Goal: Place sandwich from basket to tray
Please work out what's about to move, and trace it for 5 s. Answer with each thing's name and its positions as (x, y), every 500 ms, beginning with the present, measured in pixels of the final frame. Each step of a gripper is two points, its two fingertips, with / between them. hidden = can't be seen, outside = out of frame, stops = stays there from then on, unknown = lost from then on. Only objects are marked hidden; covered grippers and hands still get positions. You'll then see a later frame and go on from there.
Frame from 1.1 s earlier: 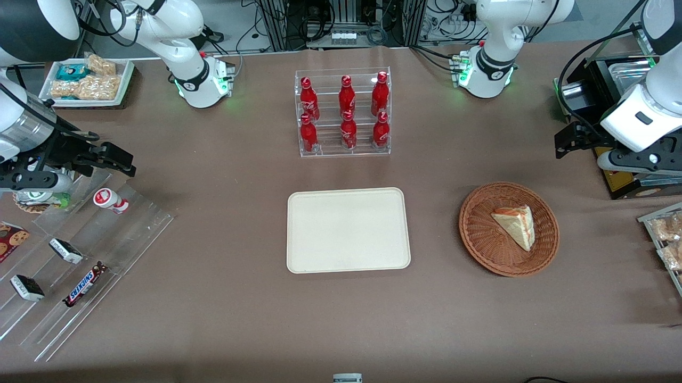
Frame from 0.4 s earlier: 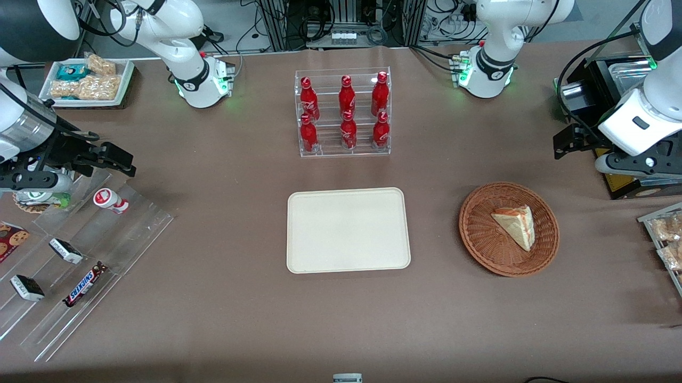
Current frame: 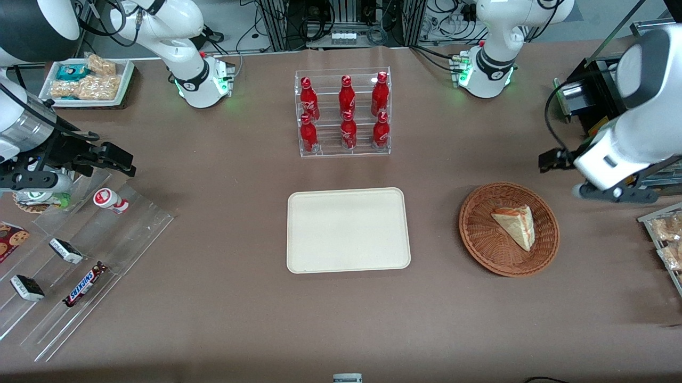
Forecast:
triangular sandwich: (517, 226) (517, 226) (517, 226) (518, 226) (520, 226) (472, 232) (398, 238) (354, 232) stops
gripper: (544, 168)/(585, 171) (522, 202)/(556, 203) (516, 222)/(541, 207) (516, 229)/(529, 209) (522, 225)/(526, 218) (482, 225)/(485, 222) (394, 227)/(398, 225) (350, 219)/(354, 218) (349, 223)/(353, 222) (338, 227)/(359, 222) (368, 211)/(402, 200)

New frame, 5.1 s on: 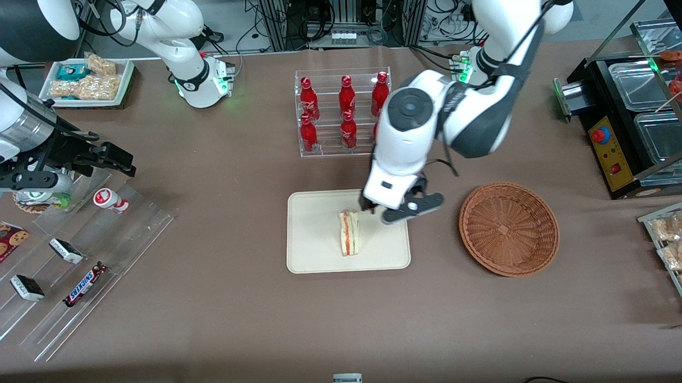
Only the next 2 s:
gripper: (375, 212)/(409, 200) (464, 216)/(499, 205) (532, 181)/(572, 177) (565, 154)/(610, 156) (557, 155)/(601, 158)

